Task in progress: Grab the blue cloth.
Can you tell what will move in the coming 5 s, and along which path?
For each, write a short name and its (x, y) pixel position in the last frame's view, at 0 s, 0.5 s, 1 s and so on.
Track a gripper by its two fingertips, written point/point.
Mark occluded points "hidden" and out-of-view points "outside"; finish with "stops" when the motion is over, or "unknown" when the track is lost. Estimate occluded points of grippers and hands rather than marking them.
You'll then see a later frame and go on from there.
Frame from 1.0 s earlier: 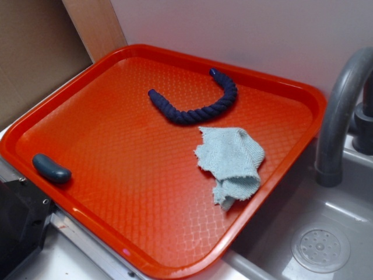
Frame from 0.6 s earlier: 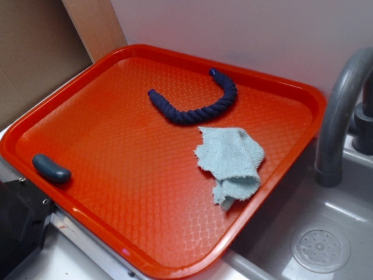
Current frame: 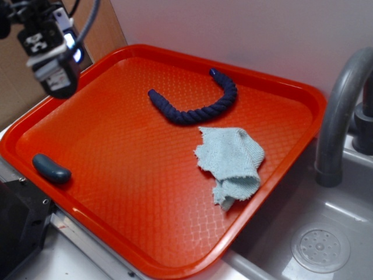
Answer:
light blue cloth: (231, 163) (231, 163) (231, 163) (231, 163) (231, 163) (235, 162) (255, 159) (260, 147) (258, 149) (232, 153) (228, 152)
robot's right gripper: (102, 75)/(94, 99) (130, 57)/(108, 91) (130, 55)/(108, 88) (179, 87)/(157, 127) (228, 140)/(208, 183) (246, 183)/(216, 225) (268, 168)/(246, 208) (263, 156)/(251, 189) (255, 164)/(248, 183) (222, 152)/(218, 161) (219, 107)/(206, 128)

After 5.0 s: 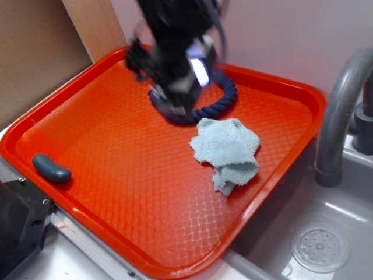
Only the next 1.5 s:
robot's right gripper: (219, 107)/(206, 128) (245, 144)/(215, 176) (248, 148)/(230, 171) (240, 158)/(231, 170)

